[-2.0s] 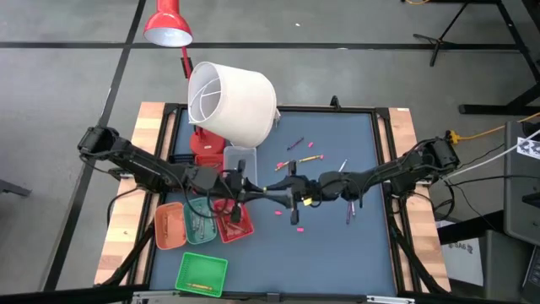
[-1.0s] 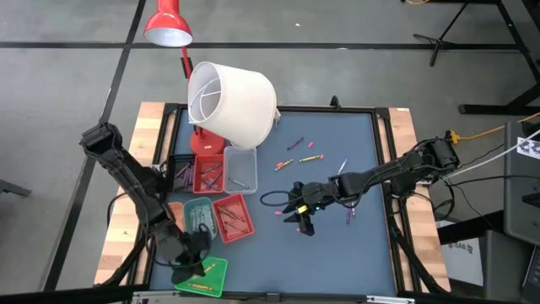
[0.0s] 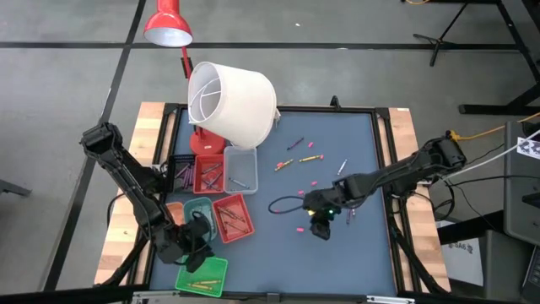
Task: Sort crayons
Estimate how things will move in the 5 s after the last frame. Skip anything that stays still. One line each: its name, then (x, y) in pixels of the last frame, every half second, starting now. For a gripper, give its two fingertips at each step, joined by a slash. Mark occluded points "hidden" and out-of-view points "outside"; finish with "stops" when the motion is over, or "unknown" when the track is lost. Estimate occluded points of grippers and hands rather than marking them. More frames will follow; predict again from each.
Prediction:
purple crayon: (348, 213) hidden hidden hidden hidden hidden hidden hidden (273, 197) (268, 192) (266, 191)
robot's left gripper: (212, 251)/(213, 256) (213, 250)/(214, 255) (213, 250)/(214, 255) (214, 249)/(215, 254) (216, 247)/(218, 251) (233, 234)/(234, 239) (245, 214)/(246, 220) (253, 204)/(254, 210) (264, 194)/(264, 201) (268, 186)/(268, 192) (268, 190)/(268, 191)
robot's right gripper: (310, 230)/(311, 224) (337, 220)/(342, 214) (343, 217)/(349, 212) (346, 217)/(351, 212) (344, 220)/(350, 215) (344, 218)/(345, 217) (333, 216)/(334, 216) (293, 212)/(293, 212) (273, 198)/(274, 197) (267, 193)/(267, 192) (266, 193)/(266, 192)

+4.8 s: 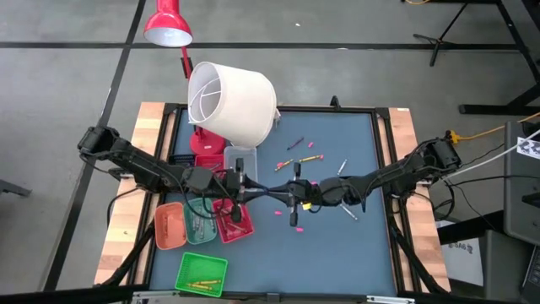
purple crayon: (267, 191) (266, 191) hidden hidden hidden hidden hidden hidden hidden hidden (181, 171)
robot's left gripper: (268, 188)/(268, 192) (268, 190)/(268, 191) (261, 191)/(261, 191) (221, 187)/(221, 188) (191, 180)/(191, 180) (183, 177)/(184, 177) (184, 176)/(187, 179) (198, 173)/(201, 175) (207, 177)/(210, 180) (224, 191)/(226, 194) (230, 205)/(232, 208)
robot's right gripper: (266, 193)/(266, 192) (266, 194)/(266, 192) (270, 203)/(271, 194) (278, 210)/(278, 201) (278, 210)/(279, 201) (278, 210)/(279, 201) (276, 197)/(278, 189) (293, 170)/(296, 163) (303, 159)/(305, 152) (304, 160)/(305, 153) (305, 164)/(306, 157)

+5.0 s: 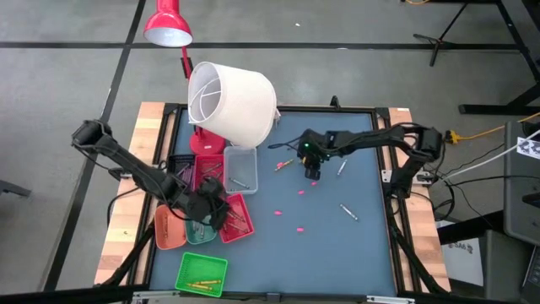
yellow crayon: hidden hidden hidden (302, 176) (294, 195) (275, 200) (269, 201) (266, 201) (263, 201) (263, 204) (252, 236)
robot's left gripper: (230, 205)/(232, 208) (238, 217)/(239, 220) (250, 224)/(251, 227) (252, 223)/(253, 226) (253, 218)/(254, 221) (255, 213)/(257, 217) (258, 203)/(260, 206) (261, 200)/(263, 203) (263, 198)/(264, 201) (263, 200)/(263, 200) (259, 232)/(259, 232)
robot's right gripper: (305, 164)/(306, 157) (305, 167)/(306, 164) (304, 169)/(304, 168) (299, 178)/(299, 177) (294, 196)/(294, 195) (270, 203)/(270, 202) (263, 203)/(263, 202) (262, 202)/(262, 201) (263, 202)/(262, 201) (263, 204)/(263, 199) (275, 224)/(272, 218)

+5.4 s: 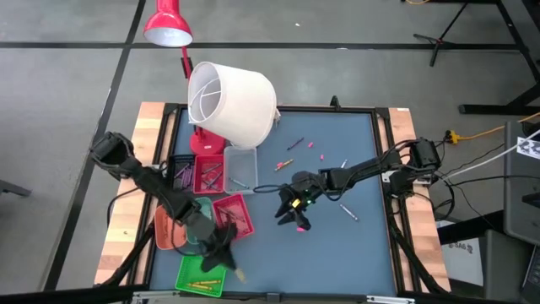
yellow crayon: (239, 274) (212, 294) (210, 276) (206, 270) (207, 271) (210, 273) stops
robot's left gripper: (239, 264)/(239, 264) (212, 288)/(212, 288) (207, 269)/(207, 269) (203, 264)/(203, 264) (201, 264)/(202, 266) (202, 263)/(204, 266) (208, 258)/(211, 260) (208, 258)/(211, 260) (209, 258)/(211, 260) (218, 253)/(220, 256) (230, 236)/(231, 240)
robot's right gripper: (278, 225)/(276, 218) (279, 225)/(277, 219) (280, 225)/(277, 219) (285, 223)/(283, 217) (303, 195)/(304, 187) (326, 170)/(329, 163) (337, 159)/(344, 155) (342, 165)/(349, 163) (339, 167)/(345, 166) stops

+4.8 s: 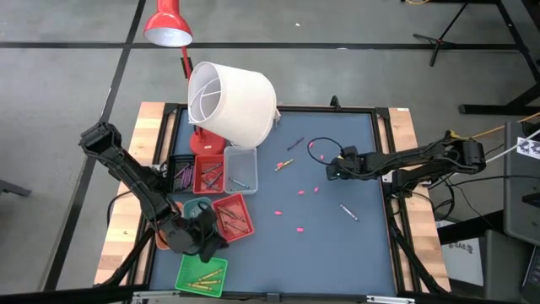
white crayon: hidden hidden hidden (294, 181) (294, 183) (293, 185) (291, 188) (289, 191) stops
robot's left gripper: (227, 243)/(228, 247) (234, 227)/(235, 232) (237, 221)/(238, 226) (240, 216)/(241, 221) (254, 200)/(255, 204) (271, 196)/(272, 201) (283, 189)/(284, 193) (283, 187)/(284, 191) (283, 184)/(285, 189) stops
robot's right gripper: (341, 168)/(344, 167) (339, 168)/(340, 167) (321, 175)/(322, 174) (296, 176)/(297, 175) (294, 185)/(294, 184) (294, 181)/(294, 180) (288, 188)/(288, 187) (285, 193)/(285, 192) stops

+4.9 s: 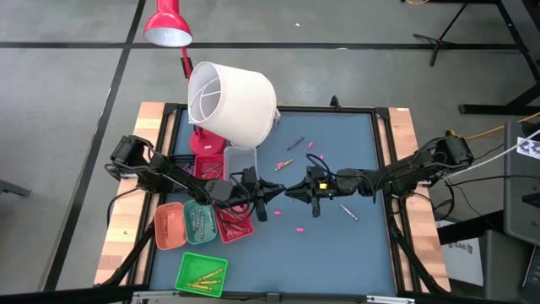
white crayon: (287, 193) (286, 193) (268, 204) (235, 216) hidden hidden (207, 223) stops
robot's left gripper: (284, 186)/(284, 187) (285, 190)/(285, 190) (273, 202)/(273, 203) (231, 216)/(231, 216) (204, 217)/(204, 218) (200, 211)/(202, 215) stops
robot's right gripper: (285, 192)/(285, 191) (285, 196)/(285, 189) (288, 207)/(287, 200) (288, 205)/(288, 198) (287, 193)/(288, 186) (287, 169)/(290, 164) (295, 152)/(297, 146) (298, 145)/(300, 139) (290, 150)/(291, 143) (295, 151)/(295, 144) (295, 150)/(295, 149)

